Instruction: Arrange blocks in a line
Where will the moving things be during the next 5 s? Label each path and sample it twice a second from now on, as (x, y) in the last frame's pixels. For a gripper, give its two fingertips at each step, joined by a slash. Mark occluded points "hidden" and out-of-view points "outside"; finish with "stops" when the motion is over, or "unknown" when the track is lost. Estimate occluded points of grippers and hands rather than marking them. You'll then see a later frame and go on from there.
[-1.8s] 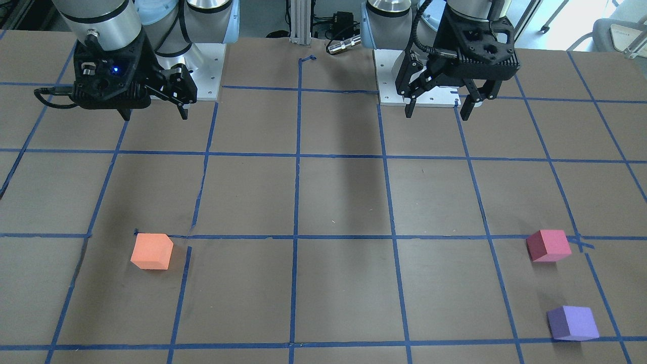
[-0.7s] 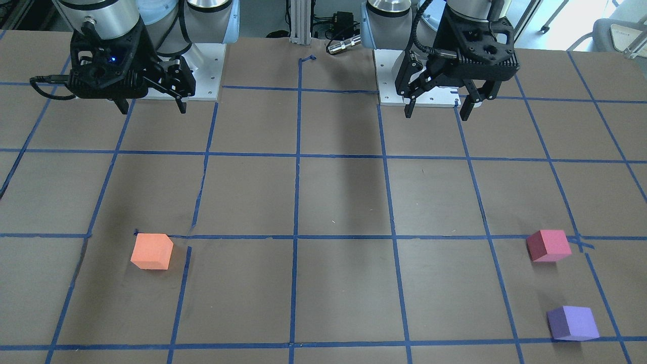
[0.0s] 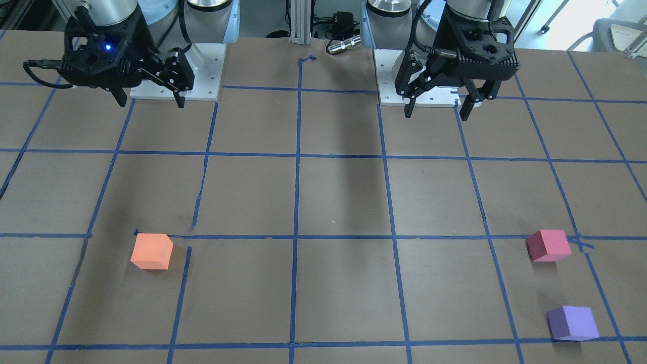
orange block: (152, 251) (152, 251) (152, 251) (152, 251) (152, 251) (152, 251) (152, 251) (152, 251) (151, 251) (151, 252) (183, 256)
robot's right gripper: (180, 105)/(127, 103) (181, 105)/(128, 104) (180, 110)/(127, 108) (171, 123)/(119, 119) (154, 163)/(103, 160) (153, 214)/(105, 214) (160, 244)/(115, 245) (159, 251)/(117, 251) (165, 253)/(125, 253) (162, 255)/(139, 254) (181, 253)/(156, 252)

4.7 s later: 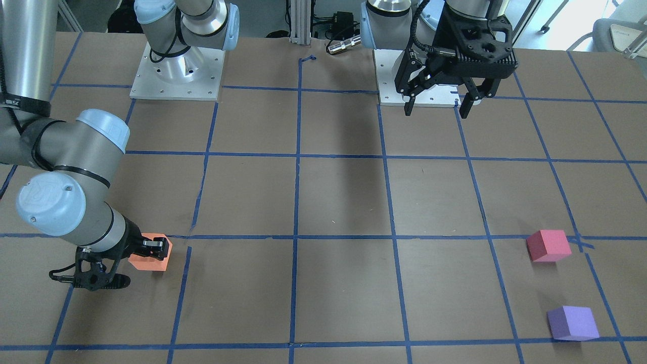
orange block: (151, 252) (200, 259) (250, 266) (284, 270) (304, 271) (322, 273) (322, 270) stops
robot's left gripper: (459, 116)/(409, 114) (459, 116)/(409, 114) (459, 116)/(409, 114) (459, 116)/(409, 114) (460, 115)/(409, 113) (460, 115)/(410, 113) (459, 116)/(409, 114) (455, 120)/(406, 117) (441, 169)/(394, 167) (412, 242)/(370, 240) (363, 268)/(323, 269)
robot's right gripper: (162, 255)/(139, 254) (203, 250)/(177, 251) (282, 259)/(258, 262) (320, 264)/(297, 267) (330, 261)/(308, 264) (340, 263)/(304, 268) (319, 263)/(276, 267) (243, 242)/(193, 246) (195, 161)/(144, 163) (193, 125)/(144, 126) (190, 123)/(141, 123)

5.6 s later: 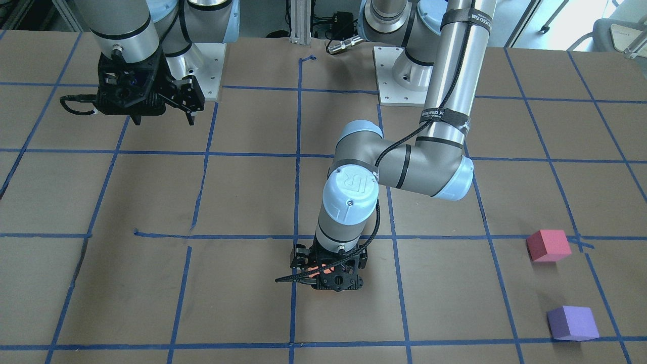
orange block: (321, 265) (321, 265) (324, 266) (328, 268) (358, 274) (433, 281) (524, 274) (546, 279) (564, 284) (573, 287) (573, 289)
robot's left gripper: (343, 270)/(304, 270) (344, 264)/(306, 264) (339, 263)/(303, 263) (332, 264)/(310, 264) (361, 268)/(339, 270) (456, 275)/(433, 279) (552, 269)/(527, 269) (587, 274)/(563, 271) (585, 284)/(563, 280) (581, 286)/(559, 282) (581, 290)/(559, 287)
robot's right gripper: (191, 122)/(142, 122) (190, 122)/(141, 122) (190, 117)/(141, 116) (189, 119)/(140, 119) (184, 110)/(132, 109) (181, 100)/(129, 100) (181, 99)/(128, 98) (186, 98)/(134, 98) stops

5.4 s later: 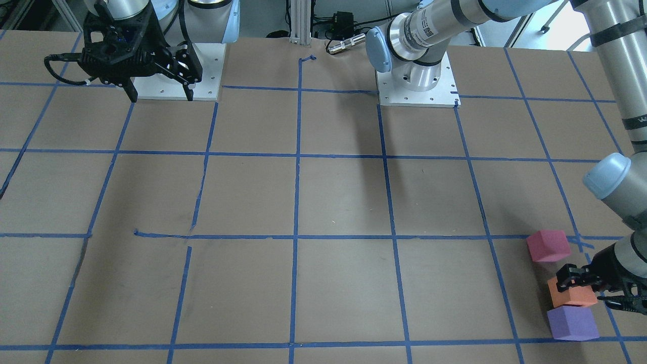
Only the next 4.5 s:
robot's left gripper: (578, 291)/(557, 289) (571, 289)/(551, 287) (565, 286)/(545, 284) (582, 287)/(545, 282) (590, 273)/(551, 268) (622, 212)/(576, 207) (602, 155)/(552, 151) (507, 135)/(459, 142) (447, 113)/(398, 120) (444, 117)/(393, 117)

